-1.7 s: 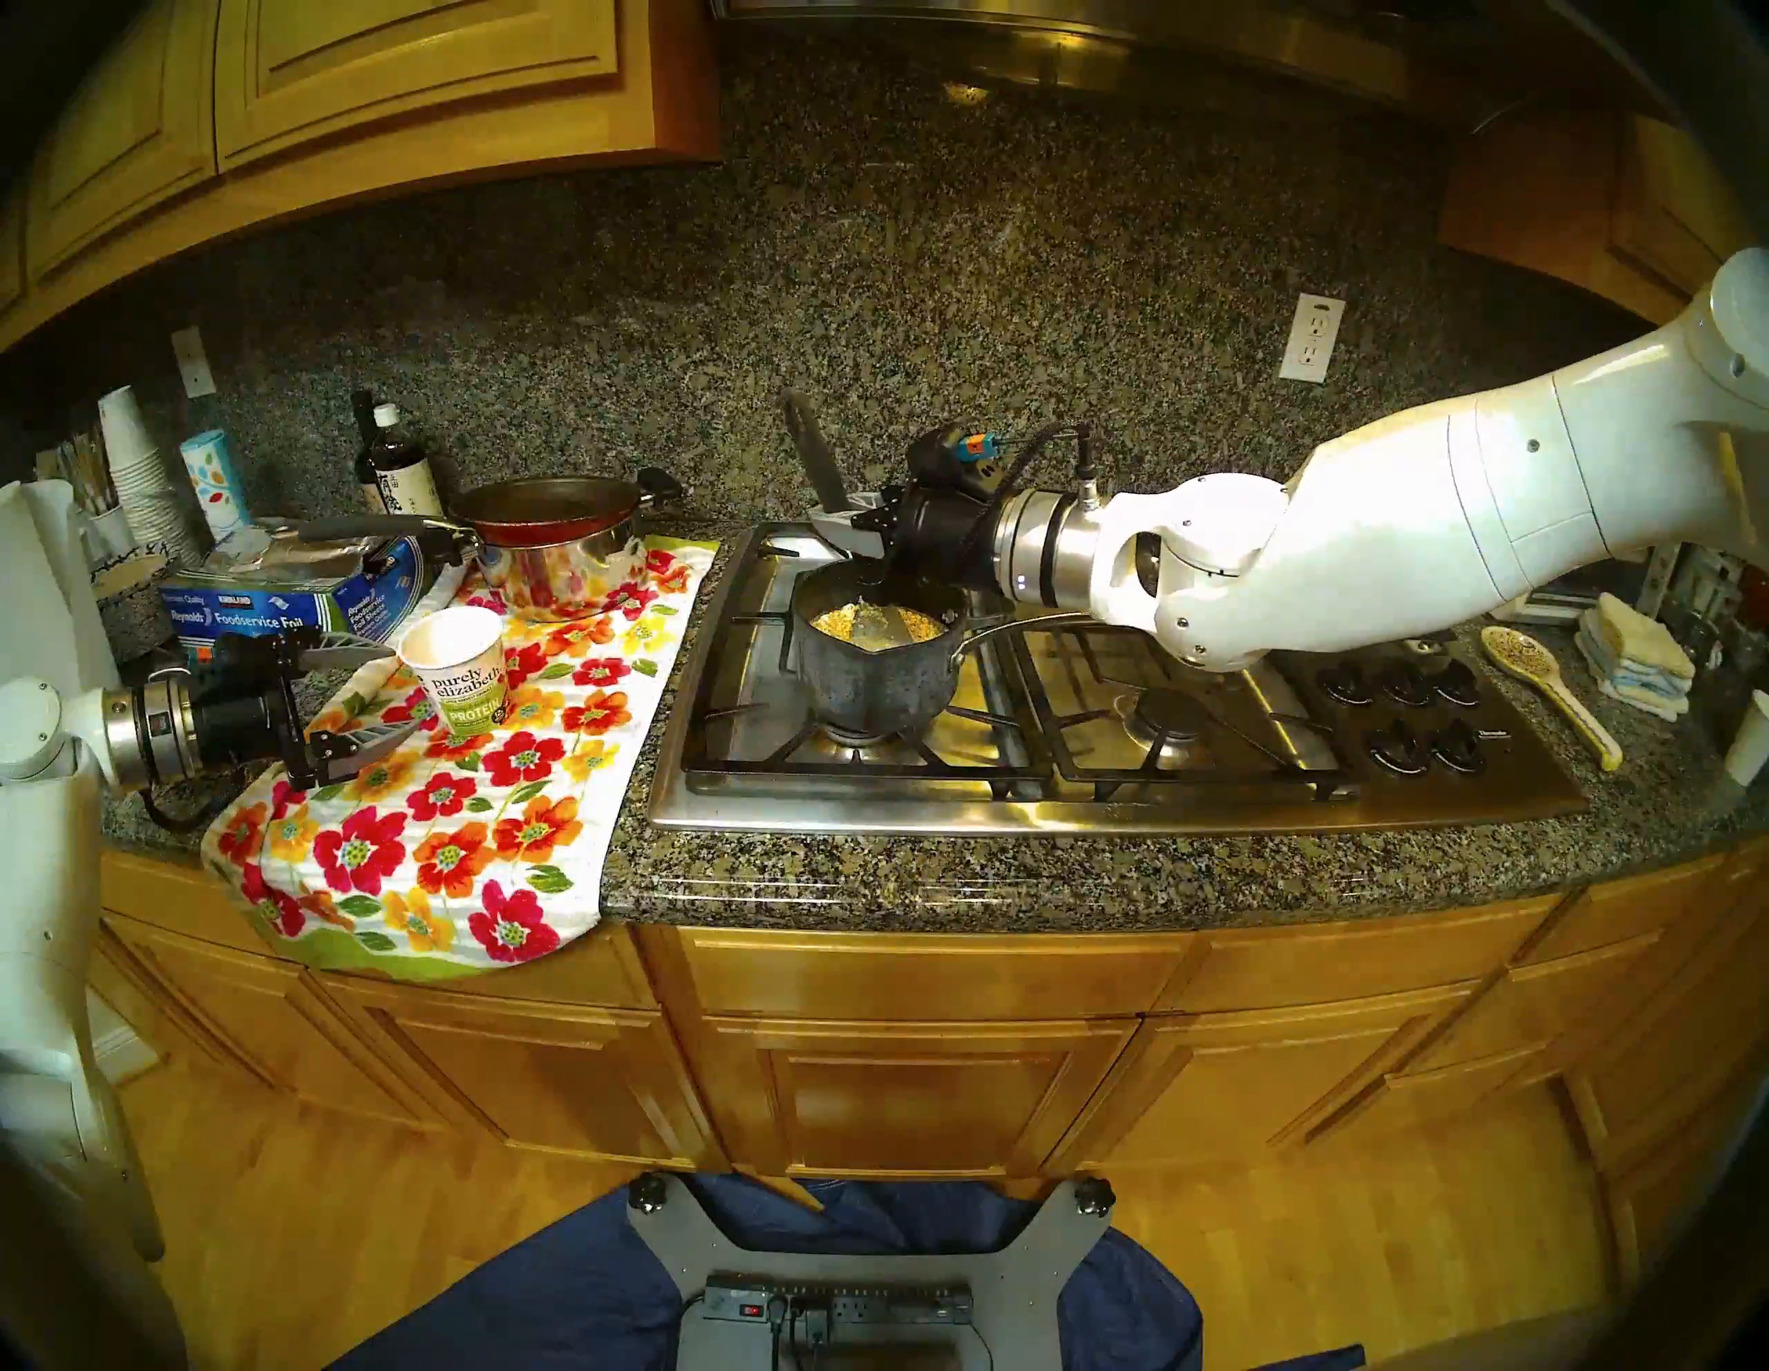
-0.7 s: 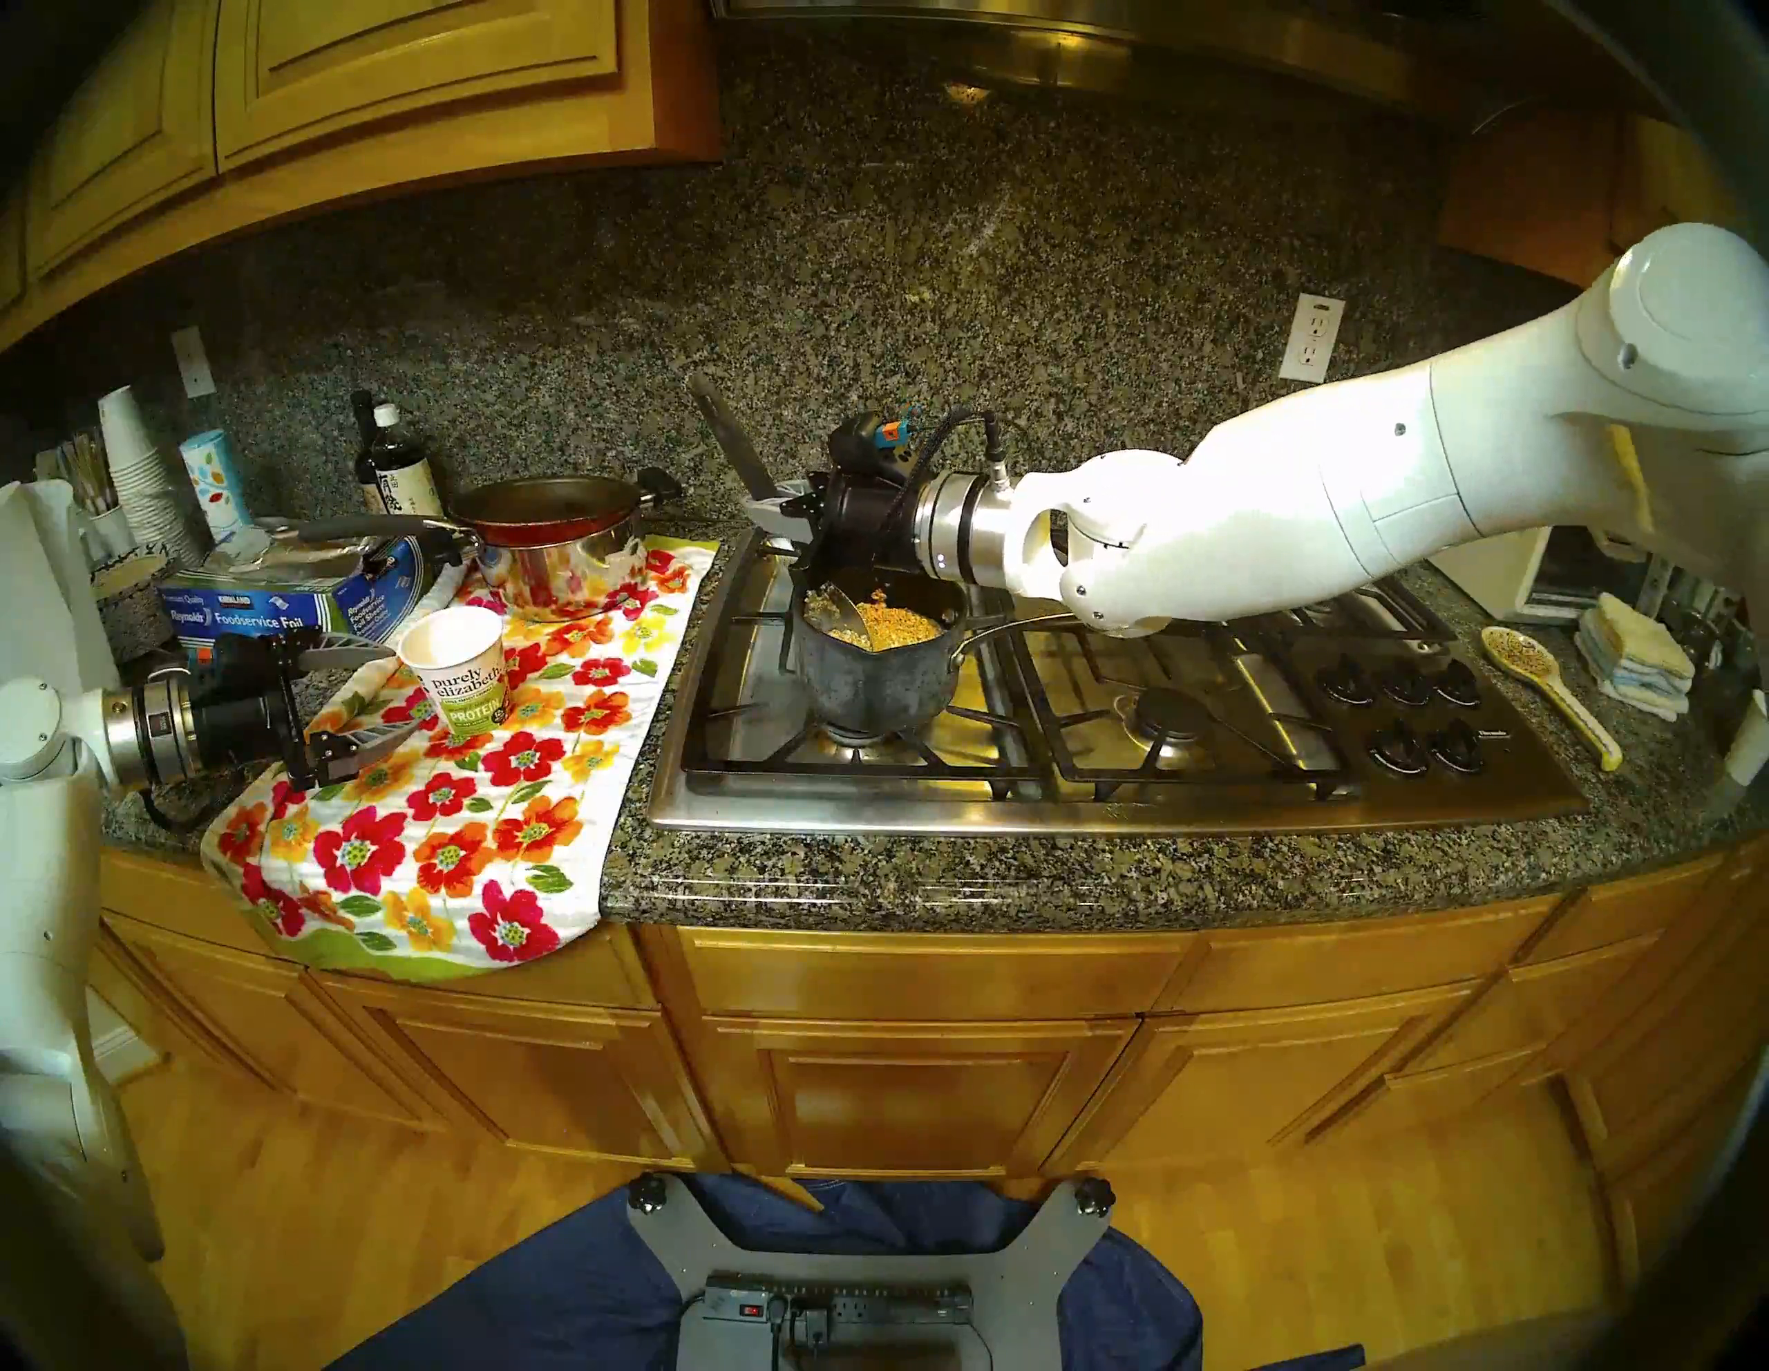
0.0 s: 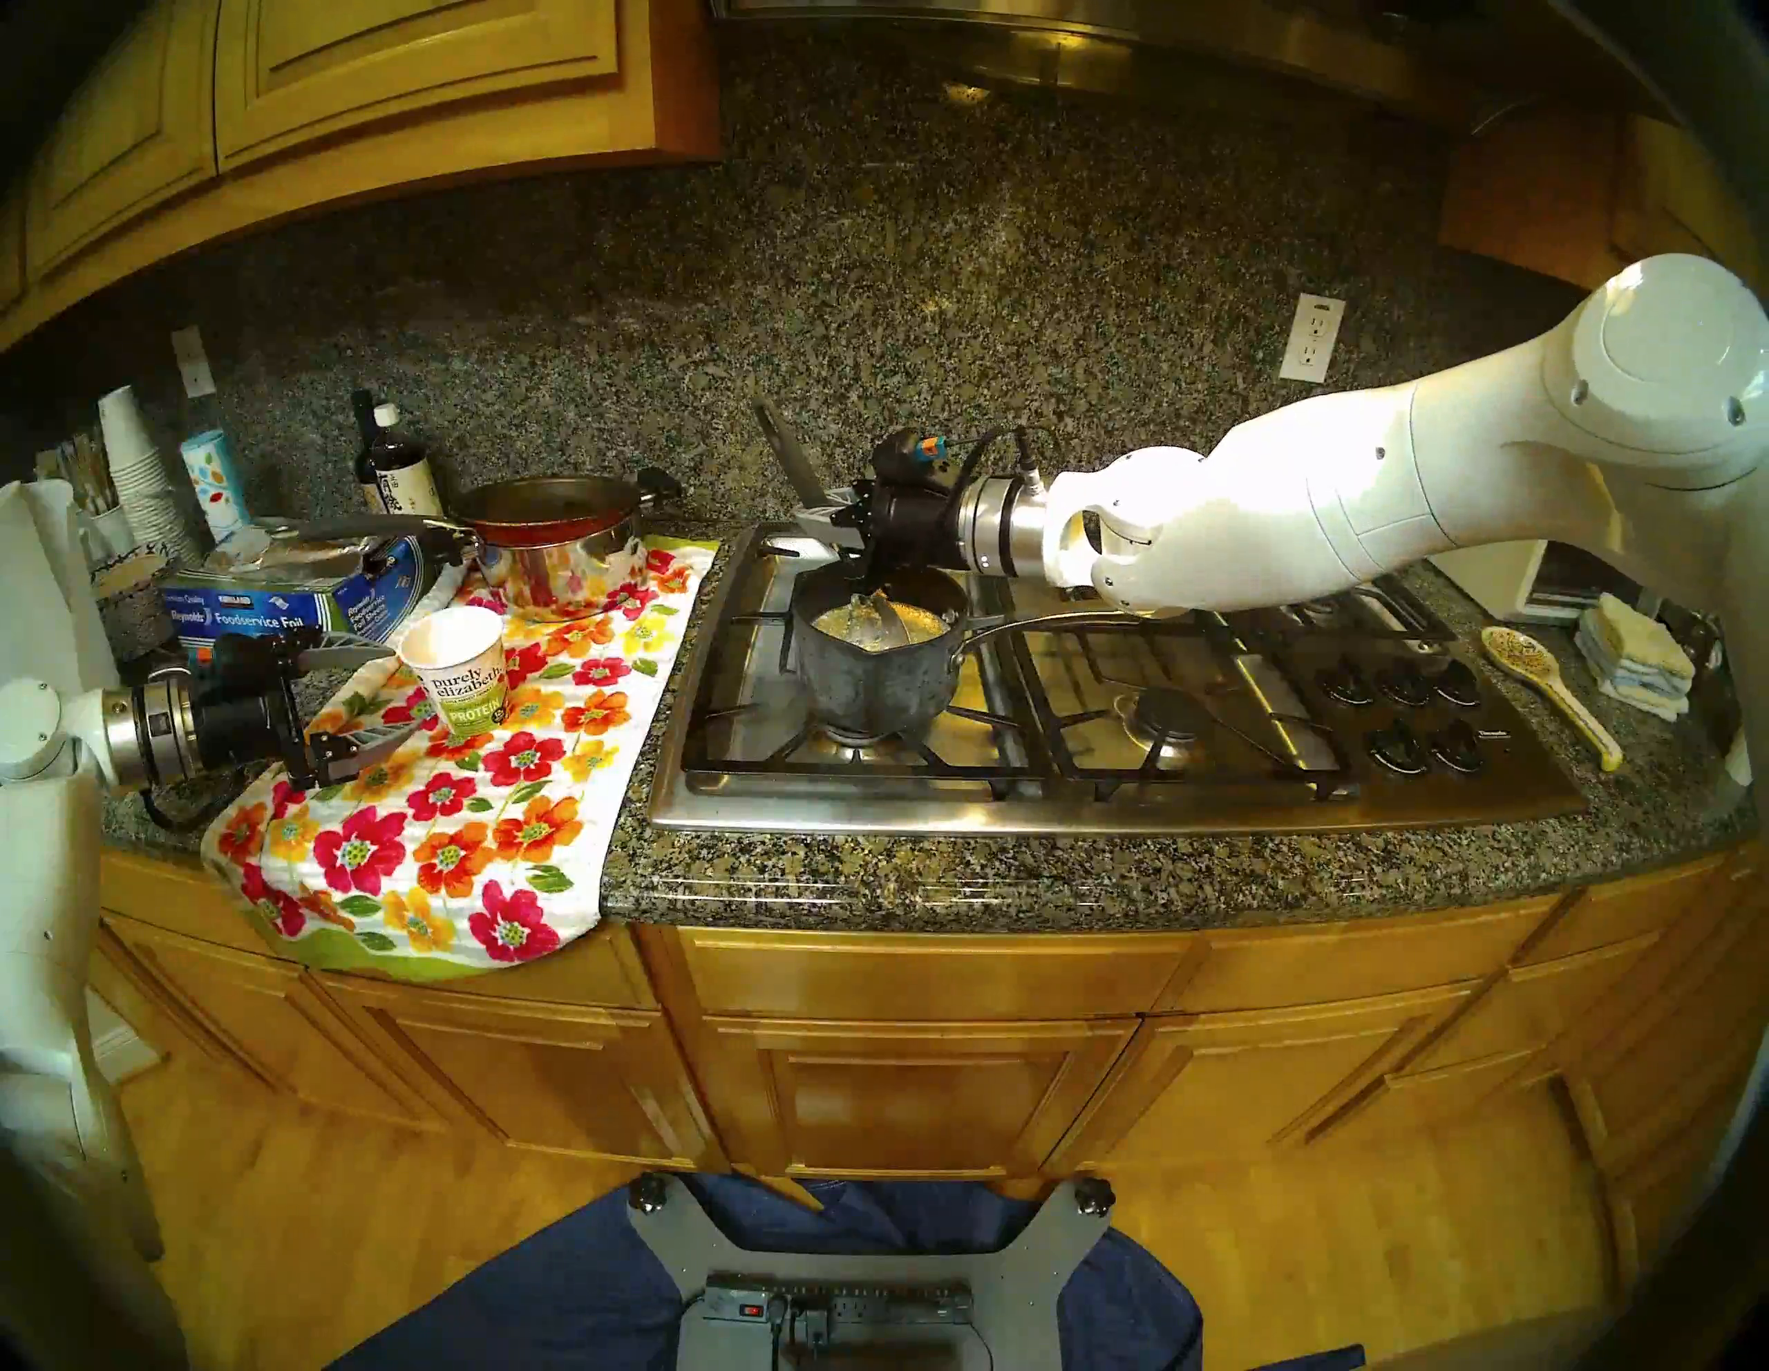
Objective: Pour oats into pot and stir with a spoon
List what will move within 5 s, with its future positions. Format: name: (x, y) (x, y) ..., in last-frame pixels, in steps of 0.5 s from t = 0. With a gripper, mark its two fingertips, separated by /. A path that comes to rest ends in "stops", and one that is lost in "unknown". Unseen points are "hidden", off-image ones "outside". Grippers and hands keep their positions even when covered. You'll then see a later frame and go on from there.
metal spoon with black handle: (821, 525) (851, 517) (844, 514) (802, 503) (787, 497) (793, 522) (854, 525) (890, 517) (858, 506) (800, 498) (785, 513)
robot's right gripper: (829, 513)/(828, 514) (868, 515)/(867, 517) (873, 533)/(872, 534) (821, 499)/(819, 501) (795, 491)/(793, 493) (811, 521)/(810, 523) (872, 527)/(871, 529) (905, 527)/(905, 529) (885, 532)/(885, 533) (809, 500)/(808, 502) (795, 499)/(794, 501)

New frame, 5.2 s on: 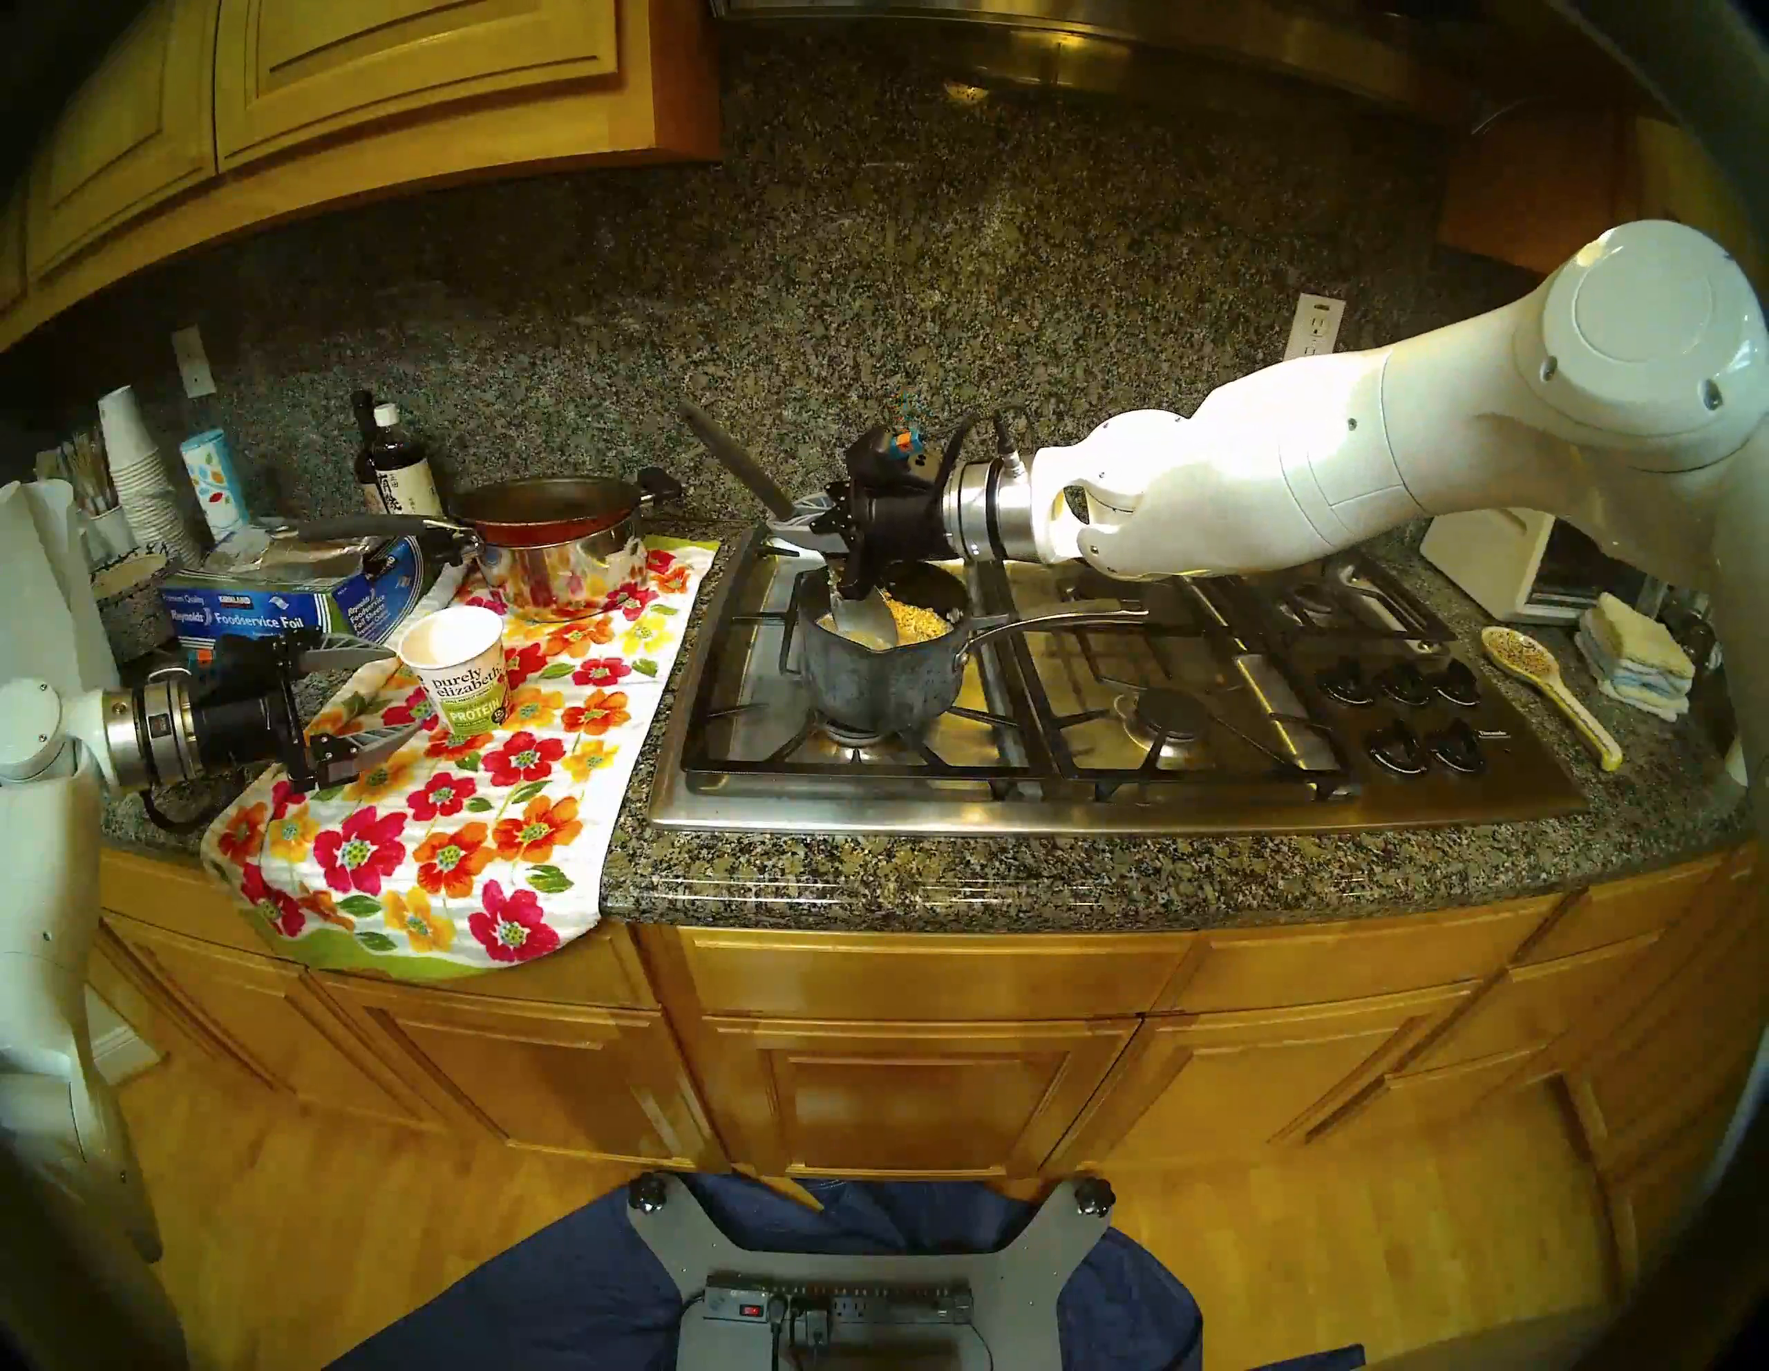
metal spoon with black handle: (791, 525) (843, 514) (863, 510) (877, 504) (870, 494) (876, 489) (875, 481) (870, 472) (860, 490) stops
robot's right gripper: (807, 518)/(806, 520) (863, 529)/(862, 531) (913, 536)/(913, 538) (897, 539)/(897, 541) (892, 510)/(891, 511) (901, 496)/(900, 497) (904, 478)/(904, 480) (899, 462)/(899, 464) (887, 471)/(887, 474) (880, 497)/(880, 500) (894, 483)/(894, 486)

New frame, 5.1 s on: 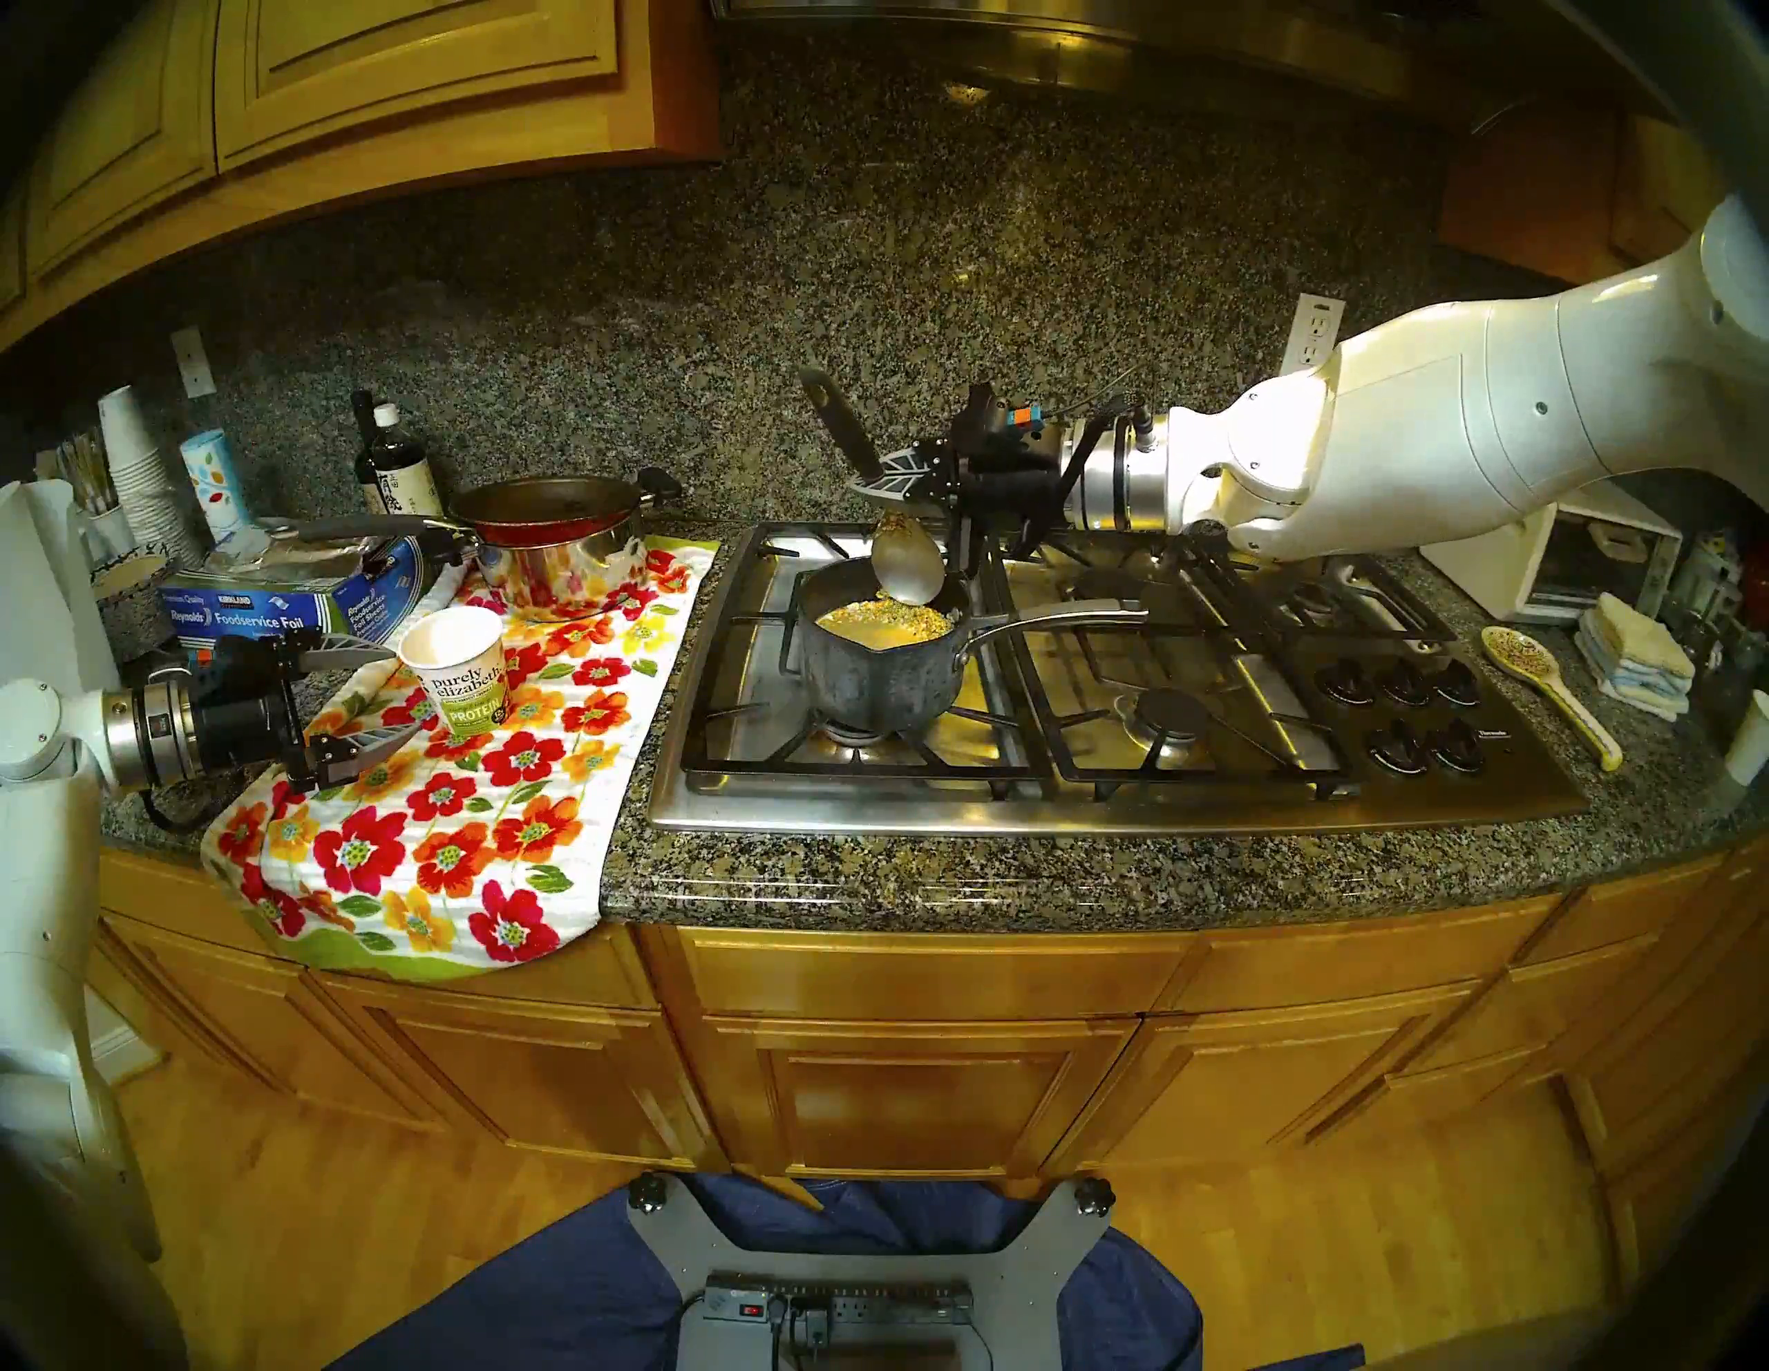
metal spoon with black handle: (871, 492) (875, 510) (863, 545) (851, 522) (844, 509) (840, 505) (838, 512) (836, 519) (839, 520) (850, 516) (862, 514)
robot's right gripper: (897, 480)/(896, 482) (899, 491)/(899, 493) (885, 537)/(885, 540) (878, 522)/(877, 525) (877, 499)/(877, 502) (871, 506)/(871, 509) (861, 551)/(860, 554) (859, 564)/(859, 566) (872, 553)/(871, 555) (875, 548)/(875, 551) (889, 546)/(888, 549)

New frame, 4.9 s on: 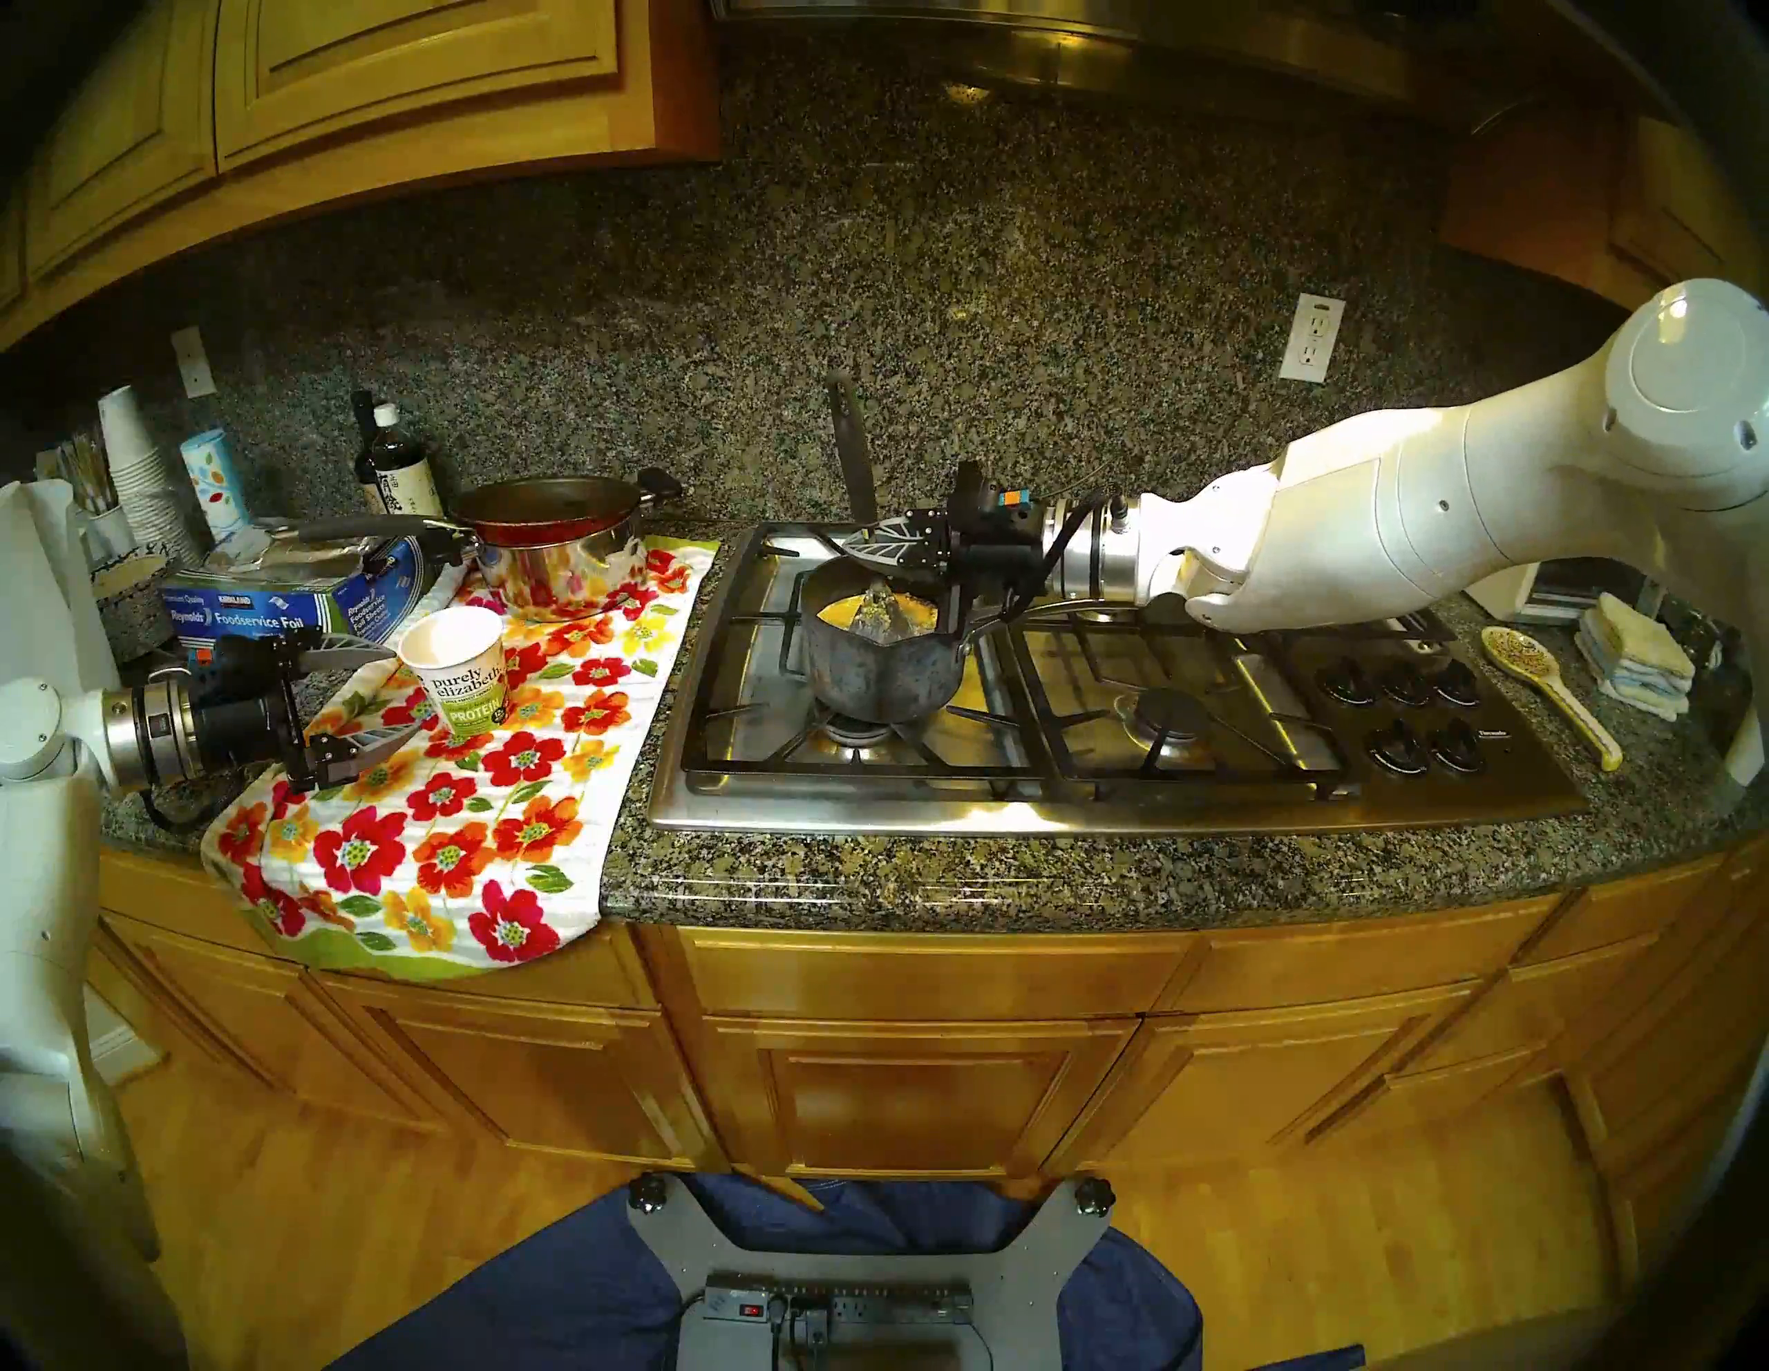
metal spoon with black handle: (862, 514) (859, 514) (865, 509) (879, 503) (853, 514) (829, 524) (815, 532) (802, 541) (790, 549) stops
robot's right gripper: (888, 545)/(888, 548) (879, 558)/(878, 560) (896, 528)/(895, 530) (907, 531)/(906, 532) (885, 553)/(885, 554) (871, 552)/(870, 553) (849, 548)/(848, 549) (829, 556)/(828, 557) (831, 570)/(831, 571) (836, 570)/(835, 571) (844, 572)/(837, 587)

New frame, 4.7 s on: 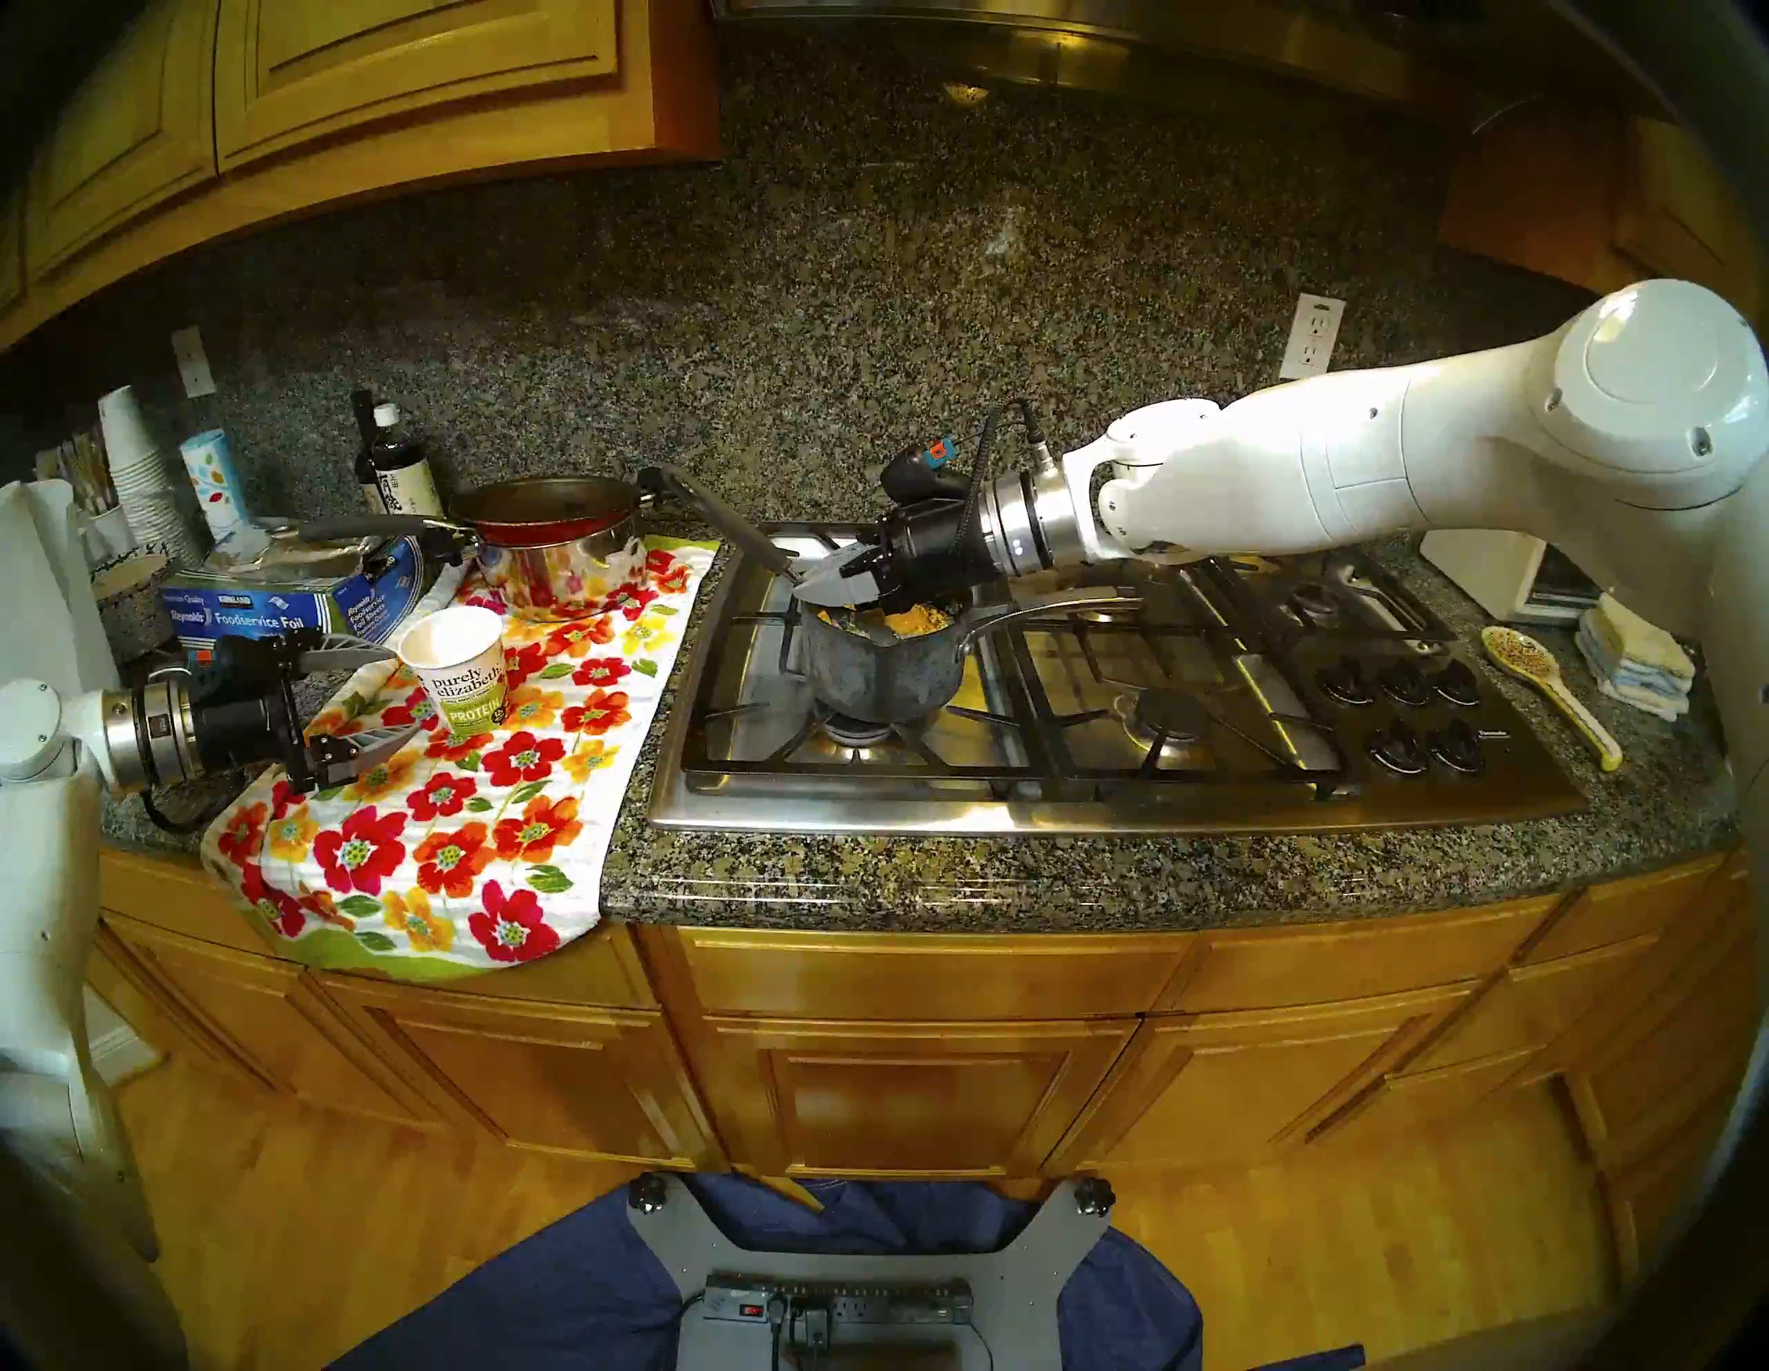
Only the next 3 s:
robot's right gripper: (839, 575)/(838, 576) (851, 559)/(834, 602) (860, 537)/(842, 578) (887, 498)/(865, 532) (923, 473)/(894, 501) (959, 415)/(925, 438) (962, 402)/(926, 424)

